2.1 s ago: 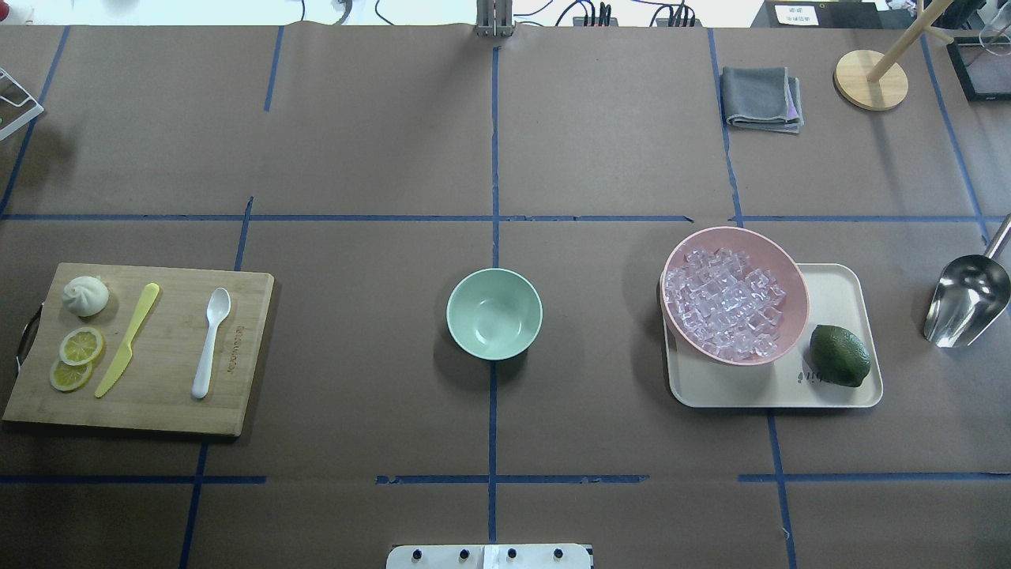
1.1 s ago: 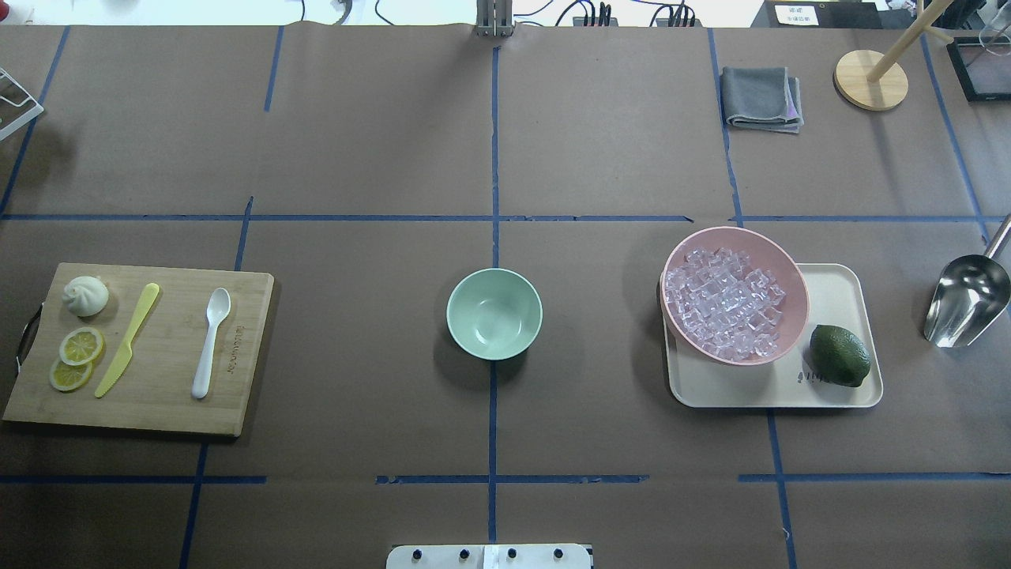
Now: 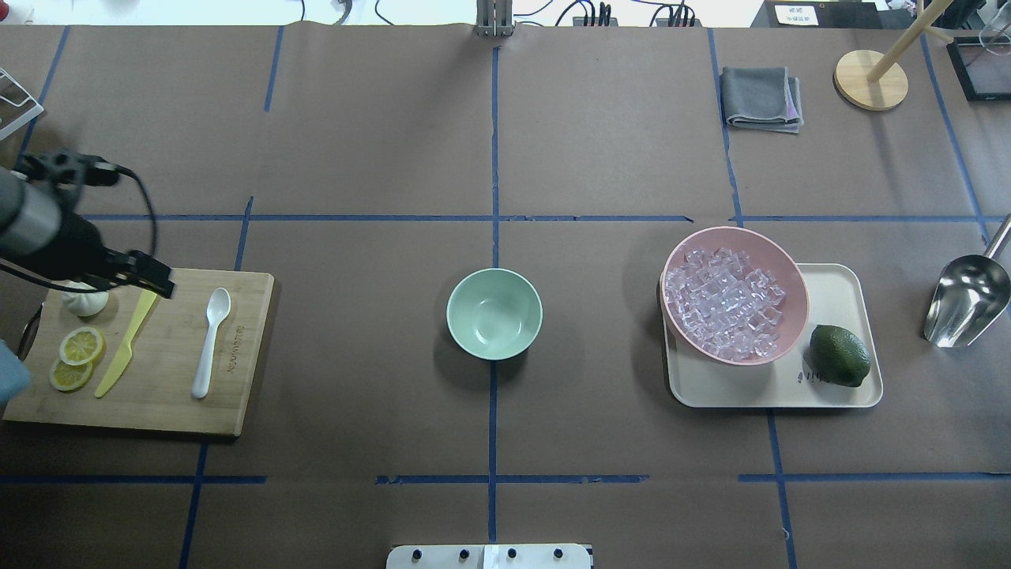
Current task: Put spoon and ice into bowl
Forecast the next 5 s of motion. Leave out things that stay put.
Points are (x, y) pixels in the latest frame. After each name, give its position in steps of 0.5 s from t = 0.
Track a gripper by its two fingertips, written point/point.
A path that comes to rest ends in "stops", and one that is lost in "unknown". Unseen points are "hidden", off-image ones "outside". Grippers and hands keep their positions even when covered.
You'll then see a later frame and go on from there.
white plastic spoon: (212, 338) (212, 338) (212, 338) (213, 337) (261, 317) (384, 326) (451, 322) (473, 334) (485, 334) stops
robot's left gripper: (110, 286)/(169, 292) (189, 323)/(241, 330) (206, 331)/(228, 334) (213, 332)/(221, 333) (252, 314)/(261, 315) (386, 317)/(395, 317) (461, 309)/(470, 310) (473, 328)/(483, 329) (469, 321)/(520, 327) (467, 318)/(528, 323) (467, 318)/(528, 323)
robot's right gripper: outside outside outside outside outside outside outside (860, 249)/(922, 248) (735, 266)/(802, 268) (685, 283)/(747, 280) (688, 288)/(745, 283)

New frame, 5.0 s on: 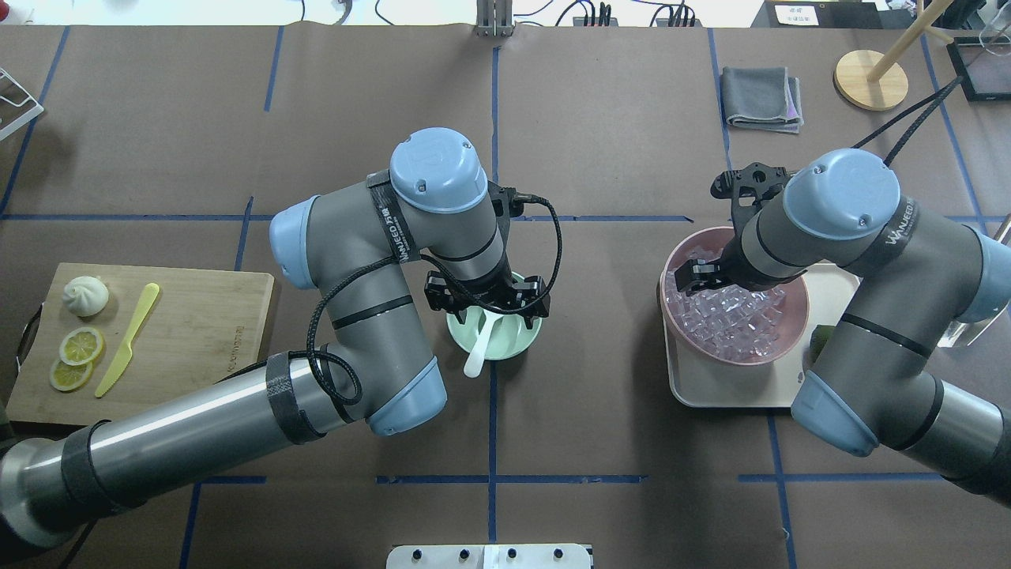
clear ice cube: (728, 297) (728, 297) (728, 297) (715, 290) (636, 282) (525, 296) (495, 304) (487, 305) stops
robot's left gripper: (467, 318)/(528, 322) (443, 310)/(505, 315) (425, 307)/(487, 312) (411, 296)/(474, 300) (293, 284)/(354, 292) (210, 298)/(271, 312) (206, 301)/(267, 315) (166, 302)/(227, 318) (31, 278)/(90, 307) outside outside
robot's right gripper: (689, 288)/(747, 284) (711, 296)/(751, 292) (727, 302)/(753, 300) (724, 295)/(742, 293) (619, 275)/(637, 278) (510, 290)/(527, 296) (475, 291)/(513, 302) (590, 245)/(649, 267) (830, 219)/(890, 231) outside outside

